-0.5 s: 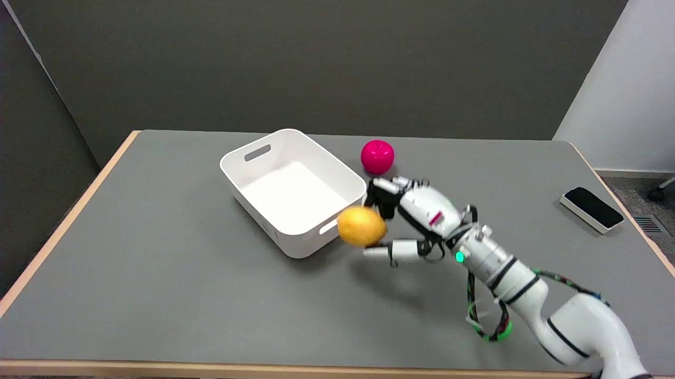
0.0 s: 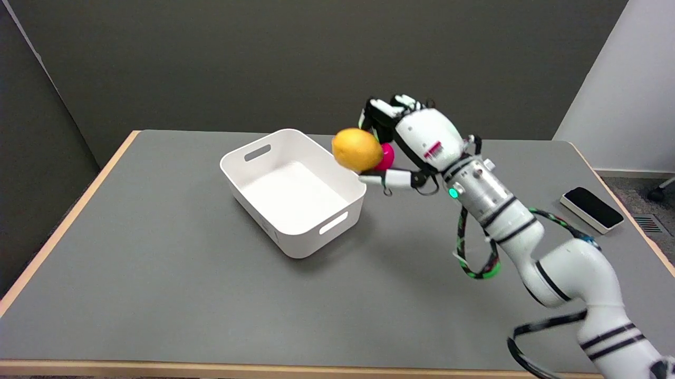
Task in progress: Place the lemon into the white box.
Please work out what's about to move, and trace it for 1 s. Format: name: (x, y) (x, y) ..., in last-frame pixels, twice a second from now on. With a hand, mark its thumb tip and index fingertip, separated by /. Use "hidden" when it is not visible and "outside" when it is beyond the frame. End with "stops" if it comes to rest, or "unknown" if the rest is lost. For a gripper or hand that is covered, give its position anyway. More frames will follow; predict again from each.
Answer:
yellow lemon: (356, 149) (325, 147) (306, 177)
five-fingered robot hand: (361, 177)/(363, 128) (329, 171)/(328, 127) (303, 175)/(305, 102)

